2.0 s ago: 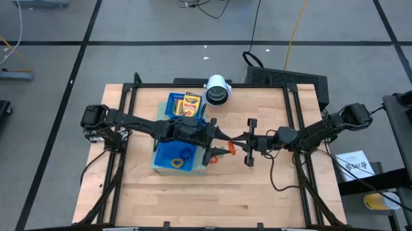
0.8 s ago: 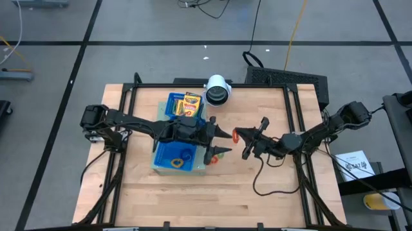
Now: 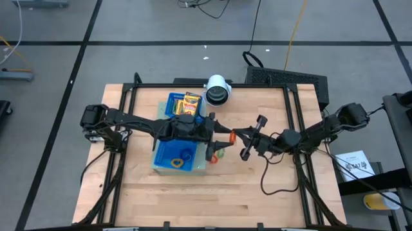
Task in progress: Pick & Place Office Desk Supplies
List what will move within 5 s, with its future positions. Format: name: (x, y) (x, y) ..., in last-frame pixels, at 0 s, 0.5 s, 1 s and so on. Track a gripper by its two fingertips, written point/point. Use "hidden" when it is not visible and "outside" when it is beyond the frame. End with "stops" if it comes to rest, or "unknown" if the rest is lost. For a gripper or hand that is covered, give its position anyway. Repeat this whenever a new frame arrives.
red plastic ring: (232, 137) (233, 136) (234, 136) (233, 136) (231, 136) (230, 134) (224, 135) (213, 138) (194, 146) (181, 152) (176, 155)
robot's left gripper: (233, 134)/(233, 145) (233, 138)/(233, 142) (233, 139)/(233, 140) (233, 138)/(233, 142) (233, 135)/(233, 146) (233, 132)/(233, 144) (233, 135)/(233, 137) (223, 136)/(223, 137) (192, 148)/(192, 149) (183, 154)/(183, 155) (176, 151)/(176, 153)
robot's right gripper: (233, 130)/(233, 130) (232, 130)/(232, 129) (232, 130)/(232, 129) (232, 134)/(232, 134) (232, 130)/(232, 130) (232, 128)/(232, 128) (231, 129)/(231, 128) (237, 126)/(241, 118) stops

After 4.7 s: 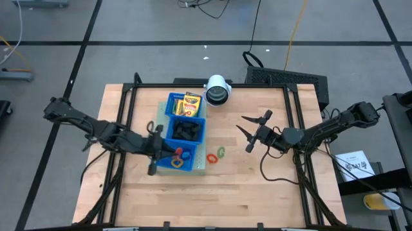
red plastic ring: (212, 158) (212, 158) (212, 158) (212, 158) (213, 158) (214, 157) (223, 153) (223, 144) (224, 141) (225, 138) (225, 136)
green plastic ring: (221, 152) (221, 152) (221, 152) (221, 152) hidden hidden hidden (226, 142) stops
robot's left gripper: (180, 153)/(180, 154) (176, 149)/(176, 153) (176, 140)/(175, 152) (174, 127)/(175, 140) (174, 128)/(176, 140) (175, 125)/(176, 137) (179, 128)/(180, 140) (180, 126)/(182, 139) (192, 125)/(195, 137) (217, 135)/(217, 149) (228, 134)/(228, 147)
robot's right gripper: (237, 125)/(241, 117) (237, 125)/(241, 117) (233, 133)/(236, 125) (219, 149)/(219, 142) (214, 160)/(213, 153) (221, 155)/(220, 151) (221, 151)/(221, 151) (223, 141)/(223, 141) (227, 135)/(227, 135) stops

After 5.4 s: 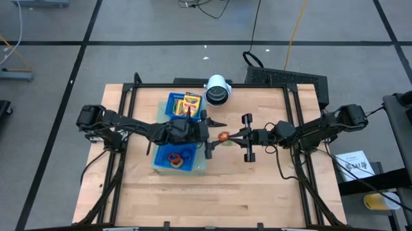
red plastic ring: (223, 136) (223, 137) (221, 137) (213, 140) (194, 151) (180, 156) (180, 156) (184, 157) stops
robot's left gripper: (227, 125)/(229, 138) (228, 131)/(229, 140) (228, 135)/(228, 137) (222, 140)/(222, 141) (199, 154)/(199, 154) (187, 153)/(186, 154) (184, 154)/(183, 156) (185, 145)/(182, 157) (184, 135)/(182, 148) stops
robot's right gripper: (228, 138)/(228, 137) (228, 138)/(228, 138) (227, 139)/(227, 138) (236, 134)/(237, 124) (241, 133)/(242, 123) (241, 133)/(242, 123) (241, 133)/(242, 123) (238, 134)/(239, 125) (227, 142)/(228, 135) (227, 146)/(228, 139) (228, 144)/(228, 143)

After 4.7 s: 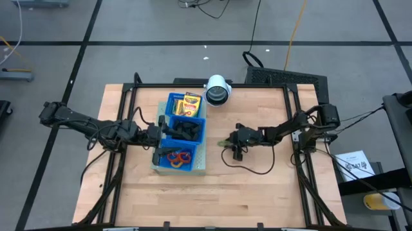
green plastic ring: (223, 143) (226, 141) (221, 127) (221, 135) (222, 138) (220, 139) (212, 140) (191, 145) (177, 153) (176, 156) (176, 158)
robot's left gripper: (184, 135)/(182, 148) (184, 135)/(182, 148) (188, 129)/(188, 142) (213, 131)/(213, 149) (224, 132)/(225, 148) (225, 136)/(225, 141) (222, 140)/(222, 142) (197, 146)/(197, 148) (183, 150)/(182, 155) (164, 143)/(158, 155) (152, 130)/(149, 144)
robot's right gripper: (228, 146)/(229, 141) (227, 142)/(227, 141) (224, 130)/(224, 129) (223, 137)/(223, 136) (223, 142)/(222, 141) (222, 142)/(222, 141) (222, 139)/(221, 133) (226, 134)/(228, 122) (226, 134)/(228, 123) (232, 133)/(233, 122) (249, 130)/(251, 119)

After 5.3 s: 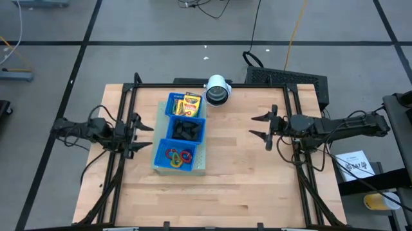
robot's left gripper: (156, 131)/(153, 144) (154, 115)/(157, 126) (145, 104)/(153, 112) stops
robot's right gripper: (250, 130)/(252, 119) (250, 131)/(252, 120) (250, 137)/(250, 126) (253, 137)/(253, 127) (254, 139)/(254, 129) stops

